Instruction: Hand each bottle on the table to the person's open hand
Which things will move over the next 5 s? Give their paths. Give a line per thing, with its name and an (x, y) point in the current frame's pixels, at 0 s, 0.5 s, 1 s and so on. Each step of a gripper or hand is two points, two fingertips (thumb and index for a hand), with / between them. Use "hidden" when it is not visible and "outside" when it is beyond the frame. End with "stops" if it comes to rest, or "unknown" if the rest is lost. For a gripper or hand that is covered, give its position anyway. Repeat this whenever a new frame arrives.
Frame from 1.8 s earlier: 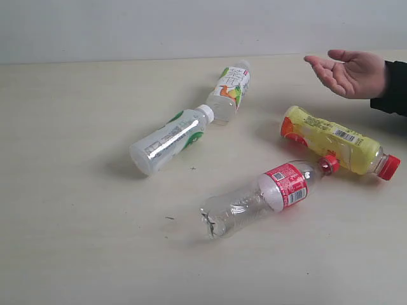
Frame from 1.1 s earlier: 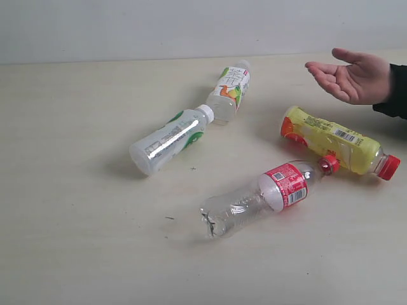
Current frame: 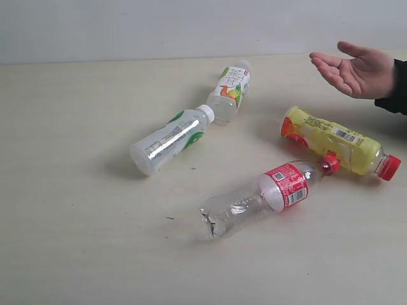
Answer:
clear bottle with red label: (267, 196) (267, 196) (267, 196) (267, 196) (267, 196) (267, 196) (267, 196) (268, 194) (291, 162) (339, 92) (363, 49)
person's hand: (338, 45)/(310, 55) (336, 46)/(308, 57) (335, 48)/(306, 60) (330, 53)/(304, 63) (327, 59)/(297, 68) outside outside outside outside outside (322, 56)/(300, 60)
robot's right gripper: outside outside outside (403, 15)/(403, 14) (335, 142)/(335, 142) (278, 215)/(249, 168) (263, 231)/(229, 176) (259, 232)/(232, 179) (256, 217)/(245, 192) (270, 60)/(287, 39) (320, 17)/(346, 11)

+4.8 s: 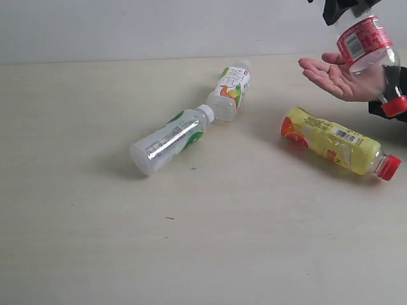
clear bottle with red label: (367, 50) (357, 47) (351, 49) (352, 57) (352, 64) (353, 64) (353, 64) hidden hidden hidden hidden
person's hand: (322, 57)/(300, 60) (322, 56)/(300, 59) (324, 55)/(302, 58) (328, 55)/(304, 58) (332, 55)/(305, 59) (335, 55)/(306, 60) (337, 56)/(307, 61) (374, 43)/(357, 48) (403, 32)/(397, 38) outside outside
robot's right gripper: (324, 21)/(351, 13) outside (321, 38)/(345, 32) (322, 48)/(345, 42) (317, 49)/(351, 40) (314, 51)/(362, 36) (317, 38)/(367, 23) outside outside outside (406, 56)/(406, 55)

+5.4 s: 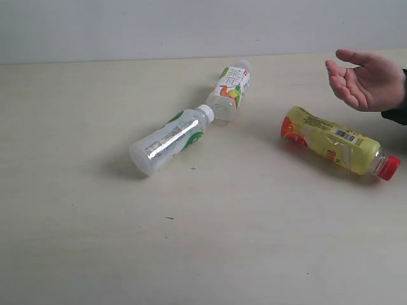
white bottle with green label: (170, 140) (170, 140) (170, 140) (170, 140) (170, 140) (170, 140) (170, 140) (170, 140) (170, 140) (165, 146) (280, 86)
person's hand: (336, 53)/(326, 62) (331, 57)/(318, 65) (329, 58)/(314, 68) (328, 58)/(312, 69) (328, 58)/(311, 68) (329, 57)/(312, 68) (328, 57)/(312, 67) (329, 59)/(311, 70) (325, 68)/(303, 74) stops
robot's left gripper: outside outside outside outside outside outside (127, 96)/(128, 96) (162, 111)/(195, 134) (161, 136)/(190, 160) (160, 147)/(180, 164) (253, 87)/(289, 86)

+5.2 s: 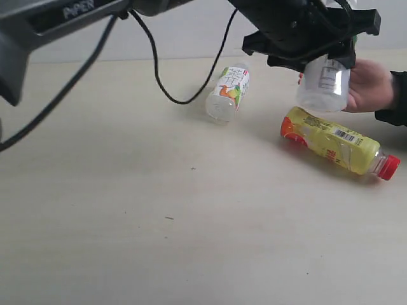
white bottle with green label: (329, 60) (336, 67) (343, 75) (343, 78) (342, 80) (344, 78) (354, 73) (381, 71) hidden hidden hidden
person's hand: (326, 65)/(300, 75) (328, 66)/(301, 79) (331, 67)/(303, 84) (331, 68)/(303, 85) (332, 68)/(304, 87) (334, 64)/(307, 81) (345, 57)/(319, 69) (383, 52)/(354, 62) outside outside (352, 51)/(329, 57)
robot's left gripper: (321, 73)/(366, 69) (350, 96)/(390, 77) (345, 98)/(380, 73) (342, 102)/(376, 79) (339, 104)/(380, 75) (337, 105)/(382, 74) (322, 90)/(371, 58) (320, 53)/(326, 50) (312, 35)/(313, 35) (299, 29)/(299, 29) (231, 98)/(232, 98)

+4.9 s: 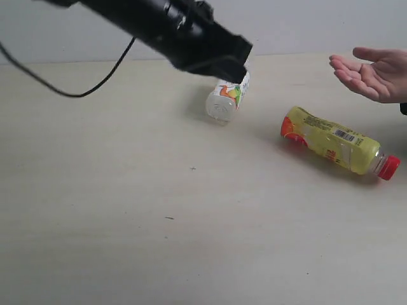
yellow bottle with red cap: (337, 142) (337, 142) (337, 142) (337, 142) (337, 142) (337, 142) (337, 142) (337, 143) (339, 145) (353, 106) (368, 51)
person's hand: (353, 51)/(330, 57) (348, 51)/(326, 58) (337, 55)/(322, 57) (335, 55)/(317, 56) (334, 56)/(316, 58) (334, 57)/(315, 61) (333, 54)/(314, 61) (329, 57)/(309, 63) (325, 61)/(304, 65) stops
robot's left gripper: (252, 84)/(253, 84) (122, 131)/(123, 131) (51, 140)/(51, 140) stops
robot's right gripper: outside outside outside (353, 30)/(353, 30) (363, 93)/(365, 92) (339, 143)/(366, 119) (342, 150)/(359, 118) (325, 160)/(342, 128) (323, 163)/(336, 139) (317, 127)/(342, 111) (346, 49)/(386, 41)

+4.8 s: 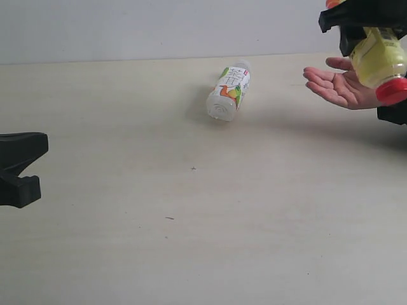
yellow bottle with red cap: (370, 44) (366, 60) (357, 71) (354, 67) (352, 73) (352, 75) (366, 76) (404, 58) hidden hidden hidden
person's hand: (326, 61)/(305, 69) (328, 60)/(306, 66) (328, 60)/(309, 61) (331, 56)/(313, 54) (332, 56)/(315, 56) (334, 57)/(315, 60) (353, 56)/(333, 63) (404, 48)/(384, 62) outside outside outside
robot's right gripper: (342, 53)/(382, 44) (346, 67)/(384, 62) (334, 81)/(368, 76) (331, 77)/(365, 71) (326, 77)/(370, 69) (324, 77)/(372, 68) (340, 44)/(393, 34) (340, 27)/(341, 27) (373, 26)/(373, 26) outside outside

